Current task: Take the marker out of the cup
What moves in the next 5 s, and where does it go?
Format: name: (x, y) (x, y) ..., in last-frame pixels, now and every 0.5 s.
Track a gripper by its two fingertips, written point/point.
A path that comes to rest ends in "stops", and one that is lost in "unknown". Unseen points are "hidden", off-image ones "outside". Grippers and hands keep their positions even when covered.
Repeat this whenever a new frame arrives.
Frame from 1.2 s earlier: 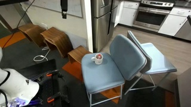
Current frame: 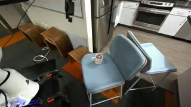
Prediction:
gripper: (71, 22)/(68, 19) (92, 35)/(85, 32) (95, 43)/(88, 40) (101, 51)/(93, 48) (102, 54)/(95, 51) (102, 54)/(96, 52) (102, 55)/(98, 54) (102, 56)/(98, 55) (102, 55)/(98, 55) (100, 58)/(97, 57) (99, 57)/(97, 57)

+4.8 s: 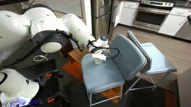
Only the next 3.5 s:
pink marker: (99, 58) (98, 58) (97, 55) (93, 59) (90, 66) (95, 70) (97, 71) (97, 71)
gripper: (99, 57)/(97, 57) (99, 56)/(98, 56) (99, 53)/(97, 52) (95, 56)/(93, 56) (91, 64)/(89, 64) (96, 70)/(94, 69) (99, 70)/(98, 70) (99, 70)/(95, 69)

